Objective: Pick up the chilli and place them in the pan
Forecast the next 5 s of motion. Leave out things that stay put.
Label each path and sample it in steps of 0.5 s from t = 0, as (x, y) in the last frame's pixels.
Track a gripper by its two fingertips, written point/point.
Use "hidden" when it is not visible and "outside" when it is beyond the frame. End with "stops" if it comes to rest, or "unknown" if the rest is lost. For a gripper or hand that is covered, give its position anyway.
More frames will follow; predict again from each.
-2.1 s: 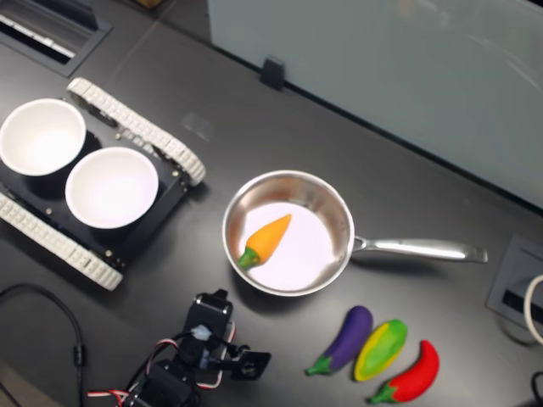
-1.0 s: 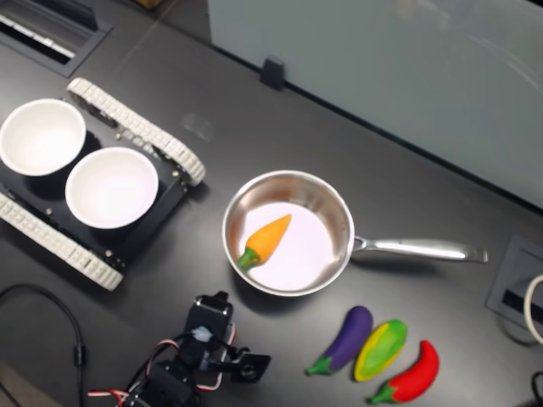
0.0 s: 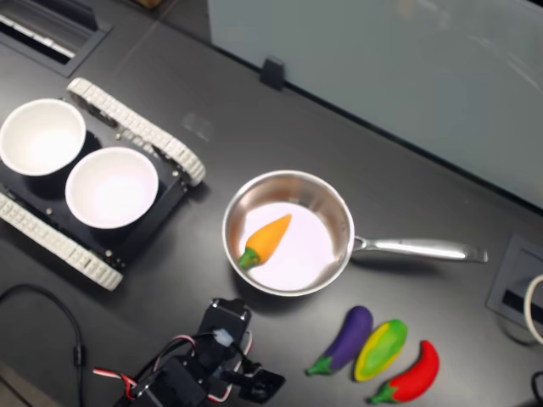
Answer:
black robot gripper: (239, 300)/(237, 304) (255, 295)/(253, 298) (285, 294)/(282, 297) (329, 306)/(325, 310) (363, 318)/(359, 321) (386, 323)/(382, 327) (423, 346)/(418, 348) (451, 358)/(445, 360) (450, 353)/(442, 367) (426, 350)/(425, 388) (423, 353)/(421, 397)

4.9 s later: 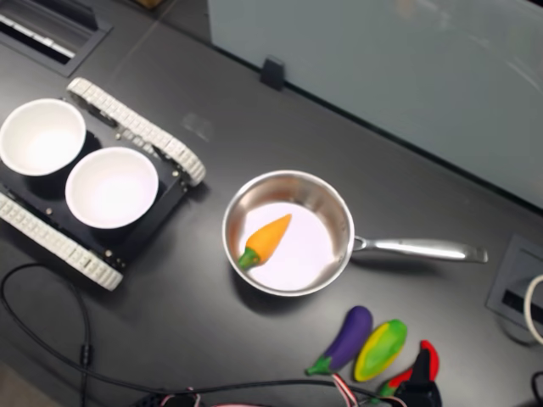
red chilli: (411, 378) (411, 378) (411, 378) (417, 379) (418, 375) (415, 354) (409, 325) (391, 287) (339, 236) (302, 220) (296, 231)
green and yellow fruit: (381, 349) (381, 349) (380, 348) (380, 348) (380, 345) (379, 335) (381, 342) stops
black robot gripper: (425, 351)/(423, 396) (412, 363)/(414, 402) (403, 356)/(410, 396) (402, 368)/(409, 396) (401, 365)/(407, 391) (399, 343)/(401, 366) (401, 312)/(391, 334) (385, 275)/(372, 293) (333, 225)/(321, 245) (295, 210)/(287, 230) (290, 223)/(282, 242)

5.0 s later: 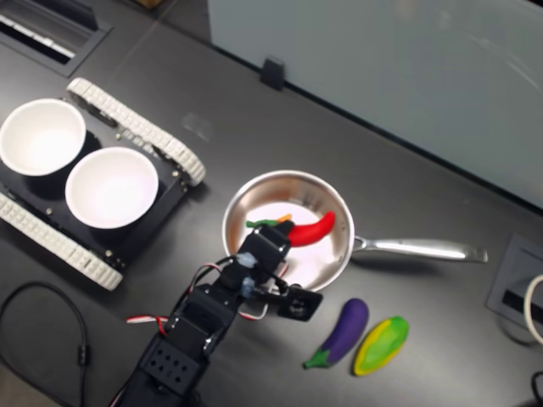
red chilli: (296, 231) (296, 237) (292, 231) (288, 225) (286, 221) stops
black robot gripper: (290, 223)/(282, 242) (292, 224)/(281, 246) (288, 217)/(275, 245) (283, 210)/(270, 245) (272, 216)/(259, 251) (249, 241)/(240, 267) (234, 262)/(229, 275) (225, 276)/(223, 281) (217, 286)/(216, 290) (218, 293)/(216, 297) (218, 293)/(216, 297)

